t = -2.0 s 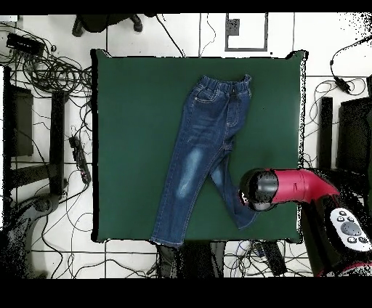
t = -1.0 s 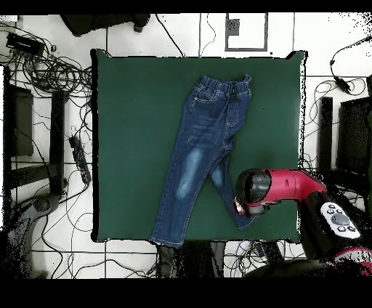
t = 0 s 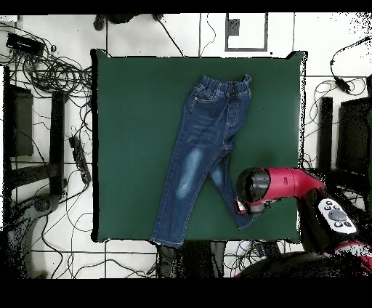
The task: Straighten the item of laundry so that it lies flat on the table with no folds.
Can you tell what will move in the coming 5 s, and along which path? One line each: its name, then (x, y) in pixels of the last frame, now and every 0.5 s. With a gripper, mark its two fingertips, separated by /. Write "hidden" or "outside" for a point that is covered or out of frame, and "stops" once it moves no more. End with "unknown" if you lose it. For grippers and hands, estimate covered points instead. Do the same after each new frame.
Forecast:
gripper: (244, 212)/(255, 210) (244, 212)/(255, 210) (244, 212)/(255, 210) (250, 211)/(250, 211) (250, 211)/(250, 211) (250, 211)/(250, 211) (250, 211)/(250, 211) (249, 212)/(249, 212) (233, 217)/(233, 217) (213, 221)/(213, 221) (191, 225)/(191, 225)

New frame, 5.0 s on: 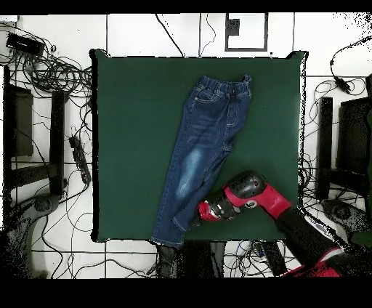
gripper: (192, 224)/(192, 224) (183, 230)/(183, 230) (178, 227)/(178, 227) (179, 221)/(179, 221) (180, 215)/(180, 215) (181, 212)/(181, 212) (186, 213)/(186, 213) (193, 213)/(193, 213) (199, 216)/(199, 216) (204, 219)/(204, 219) (210, 223)/(210, 223)

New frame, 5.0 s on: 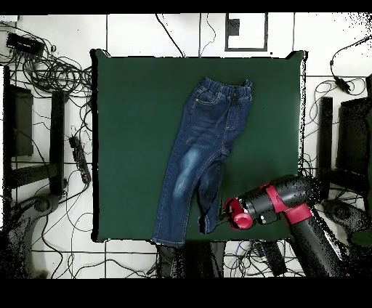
gripper: (211, 224)/(211, 224) (218, 226)/(218, 226) (223, 227)/(223, 227) (229, 230)/(229, 230) (234, 230)/(234, 230) (242, 228)/(242, 228) (249, 228)/(249, 228) (257, 228)/(257, 228) (262, 228)/(262, 228) (270, 229)/(270, 229) (281, 232)/(281, 232)

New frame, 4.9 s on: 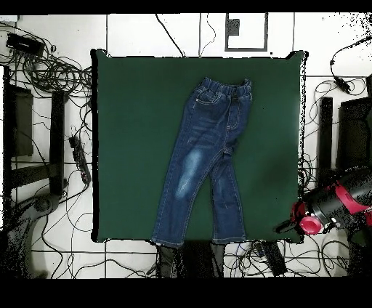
gripper: (279, 231)/(279, 231) (285, 230)/(285, 230) (283, 227)/(283, 227) (268, 209)/(268, 209) (267, 181)/(267, 181) (272, 168)/(272, 168) (272, 133)/(272, 133) (257, 116)/(257, 116) (232, 102)/(232, 102) (208, 109)/(208, 109) (197, 130)/(197, 130)

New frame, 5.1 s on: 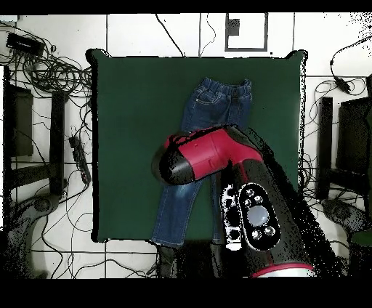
gripper: (197, 132)/(197, 132) (187, 127)/(187, 127) (183, 117)/(183, 117) (190, 123)/(202, 123) (191, 123)/(203, 124) (182, 119)/(194, 120) (182, 128)/(193, 128) (181, 148)/(192, 149) (174, 144)/(185, 144) (164, 131)/(175, 131) (171, 140)/(182, 140)

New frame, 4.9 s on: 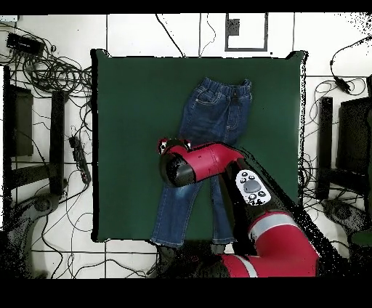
gripper: (170, 139)/(181, 139) (172, 143)/(183, 144) (169, 143)/(179, 143) (169, 143)/(179, 143) (169, 142)/(180, 143) (169, 142)/(180, 144) (177, 143)/(179, 143) (178, 143)/(178, 143) (178, 143)/(178, 143) (176, 143)/(176, 143) (174, 144)/(174, 144)

